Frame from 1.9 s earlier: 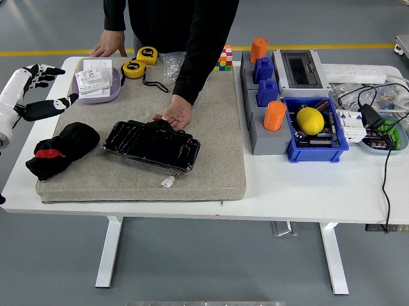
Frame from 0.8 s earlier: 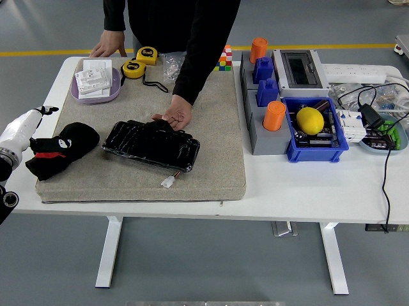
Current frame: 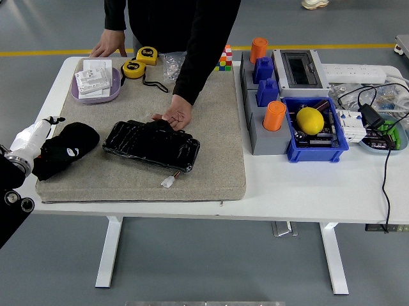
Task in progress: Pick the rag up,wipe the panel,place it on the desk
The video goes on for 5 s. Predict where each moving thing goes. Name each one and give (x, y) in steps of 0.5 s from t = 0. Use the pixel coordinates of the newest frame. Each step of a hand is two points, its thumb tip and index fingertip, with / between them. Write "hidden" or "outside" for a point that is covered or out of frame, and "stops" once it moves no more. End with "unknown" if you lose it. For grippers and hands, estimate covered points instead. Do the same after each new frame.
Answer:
black rag with red patch: (63, 150) (63, 150) (63, 150) (63, 150) (63, 150) (64, 151) (65, 150) (71, 140) (89, 131) (96, 133) (109, 137)
left robot hand: (82, 152)/(65, 119) (84, 153)/(66, 122) (88, 154)/(68, 125) (88, 151)/(69, 122) (83, 150)/(66, 127) (80, 147)/(63, 128) (79, 144)/(63, 126) (86, 134)/(68, 115) (104, 126)/(87, 104) (111, 127)/(96, 105) (123, 132)/(110, 110)

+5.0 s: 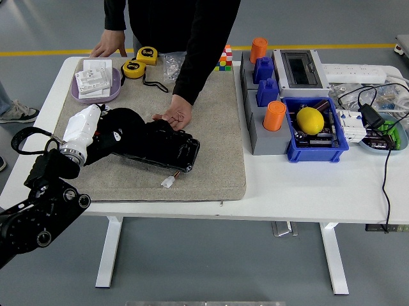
black rag with red patch: (109, 137) (126, 141) (141, 145) (155, 149) (167, 153) (173, 155) (156, 147) (140, 143) (126, 140) (112, 137) (103, 136)
left robot hand: (123, 132)/(110, 110) (141, 137)/(128, 114) (156, 142)/(147, 118) (169, 148)/(163, 122) (181, 153)/(177, 127) (187, 155)/(183, 129) (170, 146)/(164, 120) (154, 140)/(145, 116) (140, 137)/(128, 113) (126, 134)/(114, 111) (116, 132)/(104, 109)

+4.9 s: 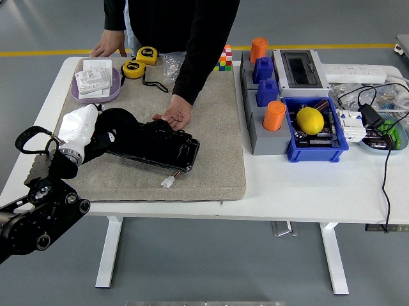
black rag with red patch: (104, 136) (98, 136) (114, 137) (132, 141) (150, 147) (164, 152) (169, 154) (159, 149) (144, 145) (129, 142) (115, 140)
left robot hand: (118, 133)/(105, 110) (111, 132)/(98, 108) (127, 134)/(116, 110) (147, 138)/(138, 113) (164, 147)/(158, 120) (178, 153)/(174, 127) (183, 155)/(180, 129) (173, 149)/(168, 122) (158, 144)/(153, 119) (142, 140)/(134, 115) (128, 137)/(119, 113)

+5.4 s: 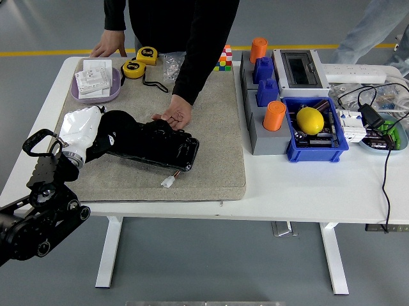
black rag with red patch: (104, 138) (104, 139) (123, 142) (147, 148) (165, 153) (173, 156) (167, 154) (153, 149) (140, 145) (125, 142) (112, 136)
left robot hand: (116, 136)/(107, 112) (117, 137)/(109, 112) (136, 142)/(129, 116) (159, 148)/(155, 122) (176, 155)/(176, 128) (185, 159)/(186, 133) (179, 157)/(179, 130) (164, 150)/(163, 124) (152, 147)/(150, 120) (137, 142)/(134, 116) (124, 136)/(119, 110)

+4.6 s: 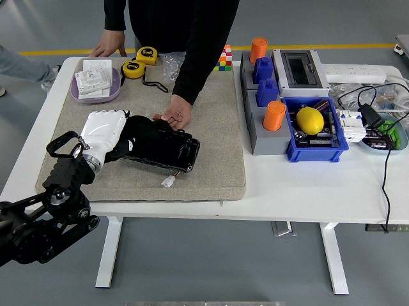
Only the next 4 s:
black rag with red patch: (123, 142) (109, 135) (94, 136) (80, 137) (68, 138) (60, 148) (63, 152) (66, 154) (66, 154)
left robot hand: (135, 142)/(132, 116) (121, 135)/(116, 109) (106, 135)/(100, 110) (92, 135)/(84, 110) (79, 135)/(69, 111) (72, 146)/(61, 123) (76, 150)/(65, 127) (82, 152)/(68, 131) (86, 153)/(68, 132)

